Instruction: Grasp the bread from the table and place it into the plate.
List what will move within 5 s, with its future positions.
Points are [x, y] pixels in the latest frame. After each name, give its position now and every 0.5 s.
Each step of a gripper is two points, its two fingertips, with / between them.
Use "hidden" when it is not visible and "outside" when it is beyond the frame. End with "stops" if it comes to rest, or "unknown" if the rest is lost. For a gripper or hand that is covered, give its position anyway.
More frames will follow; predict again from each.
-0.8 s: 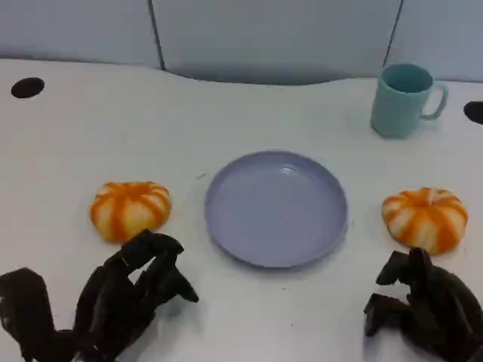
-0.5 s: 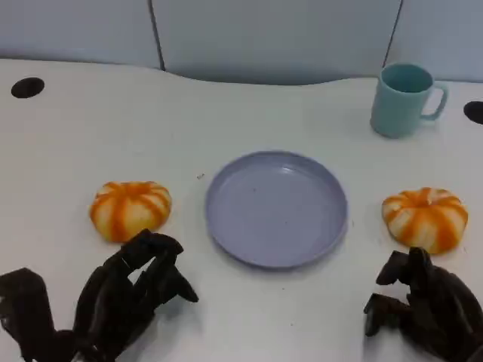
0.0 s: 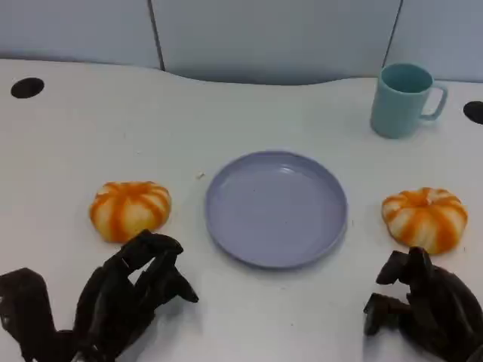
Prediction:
orange-striped bread: [131, 210] [131, 210] [131, 210] [131, 210] [131, 210] [131, 210] [131, 210] [130, 210] [128, 210] [140, 195] [162, 168]
left gripper: [196, 300]/[181, 250] [192, 298]/[179, 247] [169, 266]/[177, 197] [146, 241]/[175, 157] [126, 242]/[169, 159] [130, 240]/[167, 169] [134, 238]/[165, 179] [134, 238]/[164, 190] [133, 239]/[162, 199] [148, 224]/[173, 185] [174, 199]/[194, 156]
right gripper: [368, 333]/[379, 282] [367, 333]/[377, 282] [363, 330]/[374, 280] [359, 329]/[371, 279] [359, 331]/[371, 281] [363, 338]/[374, 287] [366, 344]/[378, 293] [370, 351]/[382, 298] [373, 354]/[384, 300] [371, 352]/[383, 298] [369, 347]/[380, 293]

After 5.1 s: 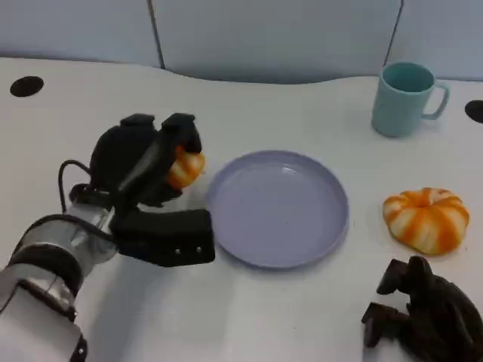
orange-striped bread: [166, 162] [239, 168] [274, 181] [279, 200] [282, 217] [283, 224] stops
left gripper: [180, 194]/[198, 150] [247, 199]/[274, 159] [275, 210]/[310, 177] [278, 212]/[317, 176] [281, 206]/[322, 158] [278, 204]/[320, 147] [267, 202]/[292, 126] [227, 211]/[238, 140] [209, 255]/[201, 196] [203, 299]/[186, 247] [201, 310]/[189, 258]
right gripper: [368, 345]/[380, 292] [367, 345]/[379, 292] [364, 346]/[375, 293] [362, 347]/[373, 295] [361, 348]/[372, 296] [360, 346]/[370, 294] [361, 347]/[372, 295] [360, 345]/[371, 292] [359, 344]/[370, 291] [362, 345]/[372, 292] [371, 346]/[383, 294]

